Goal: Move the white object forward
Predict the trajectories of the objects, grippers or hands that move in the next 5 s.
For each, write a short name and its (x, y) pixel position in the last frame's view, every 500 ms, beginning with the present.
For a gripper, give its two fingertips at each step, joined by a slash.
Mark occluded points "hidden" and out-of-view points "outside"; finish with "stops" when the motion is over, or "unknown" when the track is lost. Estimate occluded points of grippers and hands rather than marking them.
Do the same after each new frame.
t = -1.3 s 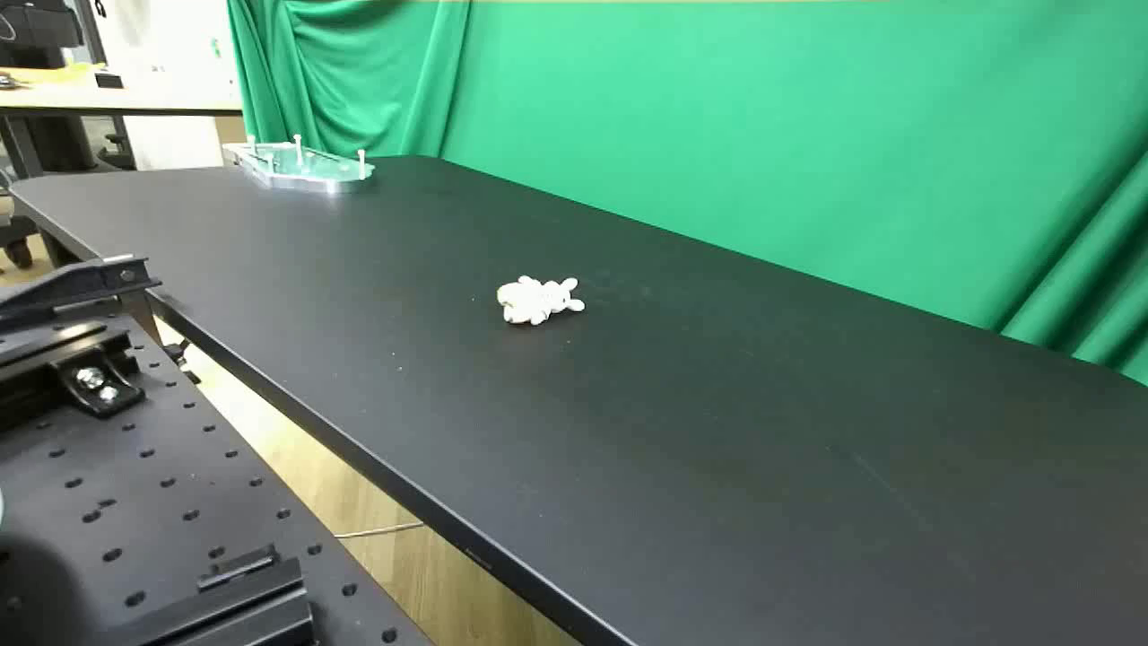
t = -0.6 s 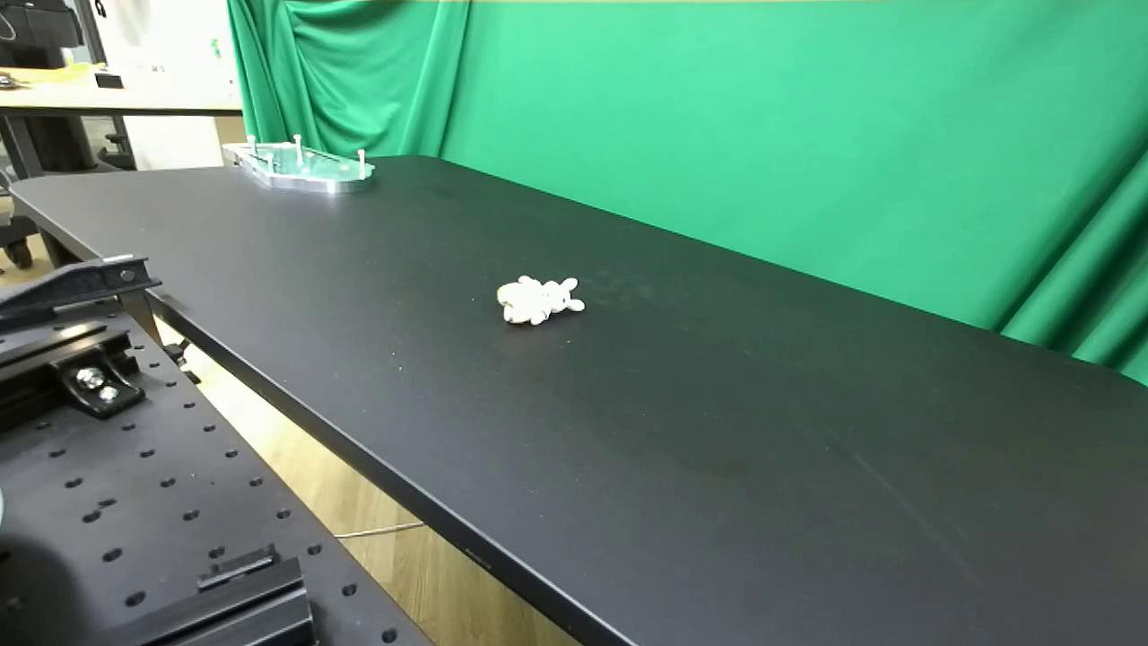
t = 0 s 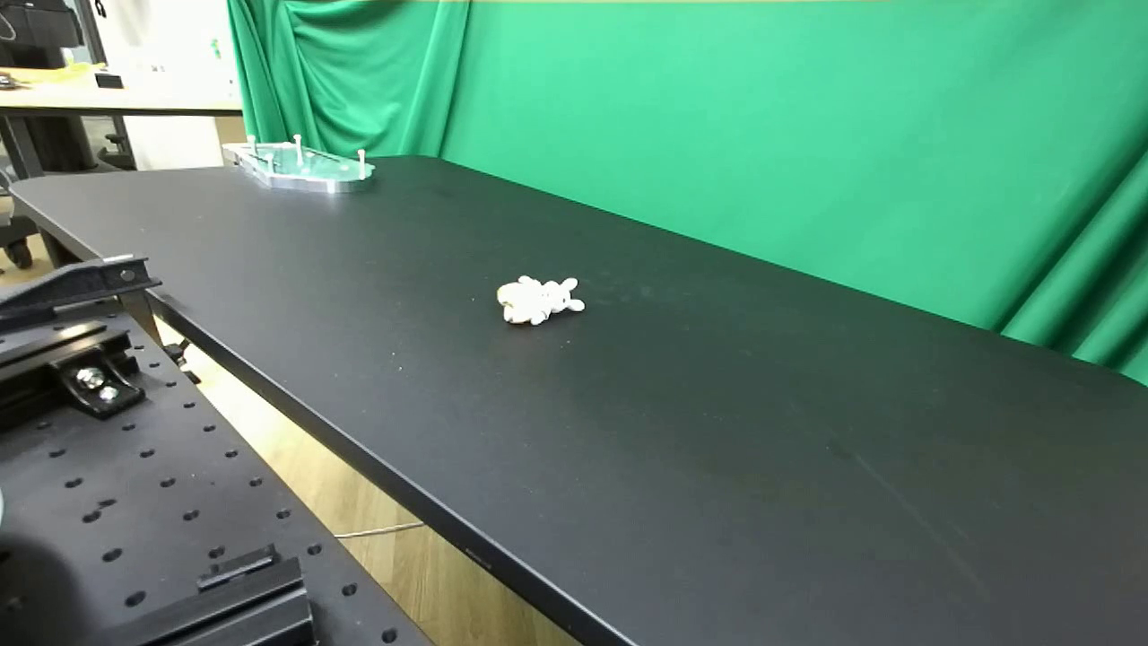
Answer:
white plush toy: (538, 300) (538, 300) (538, 300) (538, 300) (538, 300) (536, 299) (533, 298) (528, 291) (556, 264) (580, 262) (582, 264)
gripper: outside outside (649, 124)/(570, 115) (639, 140)/(562, 130) (619, 227)/(549, 207) (601, 285)/(540, 260) (564, 304)/(527, 285) (556, 298)/(535, 287) (582, 272)/(560, 262) (605, 268)/(583, 259) (619, 268)/(579, 257)

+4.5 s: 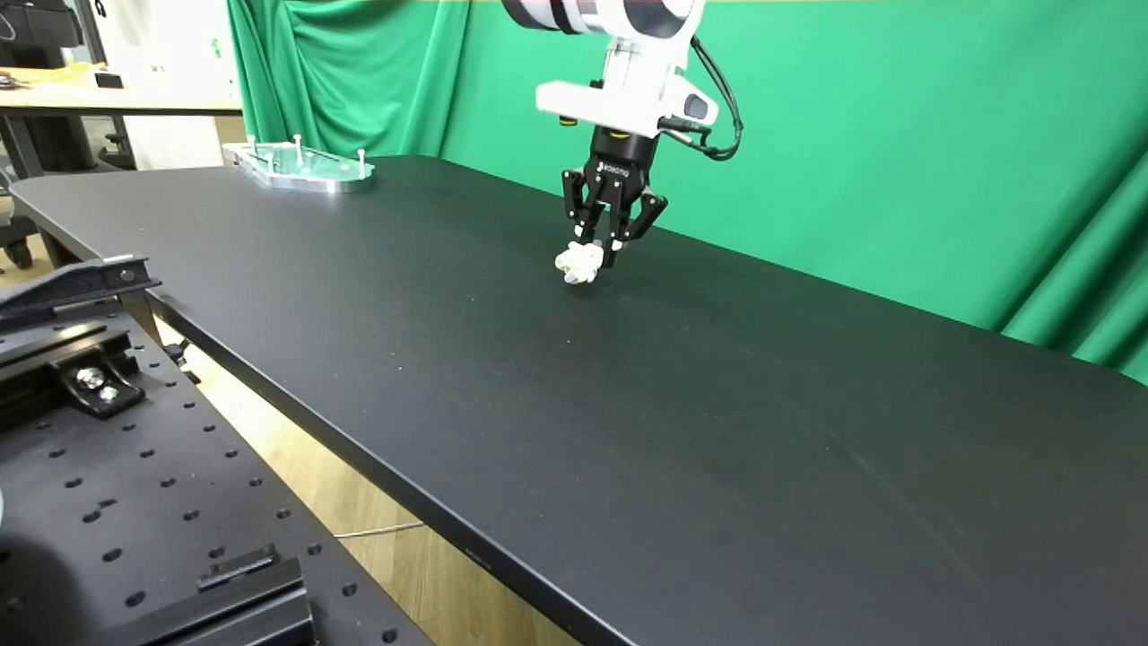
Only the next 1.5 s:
gripper: (605, 268)/(584, 260) (620, 267)/(579, 254) (628, 220)/(569, 208) (610, 170)/(545, 164)

